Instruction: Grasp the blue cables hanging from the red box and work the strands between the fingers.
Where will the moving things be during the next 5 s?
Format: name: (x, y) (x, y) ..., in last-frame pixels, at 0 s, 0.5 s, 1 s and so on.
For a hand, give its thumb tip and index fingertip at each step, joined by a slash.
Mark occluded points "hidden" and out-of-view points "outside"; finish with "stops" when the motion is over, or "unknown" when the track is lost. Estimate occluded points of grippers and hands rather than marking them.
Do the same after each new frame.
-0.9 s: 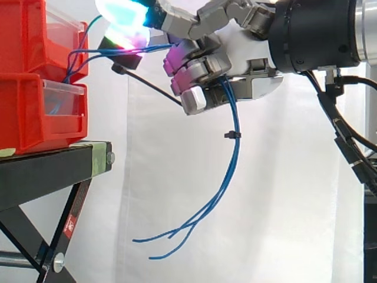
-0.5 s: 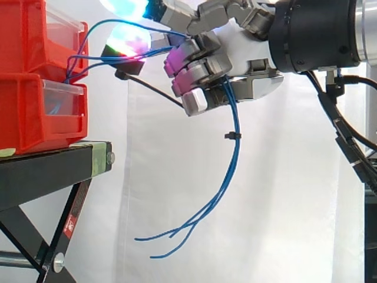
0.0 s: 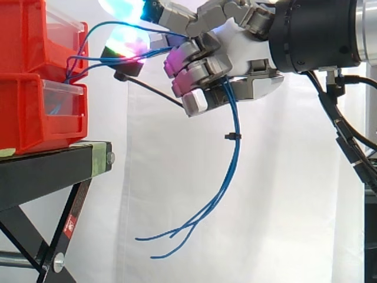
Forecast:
five-fingered robot hand: (110, 6)/(127, 35) (103, 16)/(123, 40) (102, 17)/(123, 40) (101, 17)/(123, 40) (100, 17)/(122, 41) (101, 18)/(123, 42) (101, 19)/(123, 42) (102, 17)/(124, 41) (106, 15)/(127, 39) stops

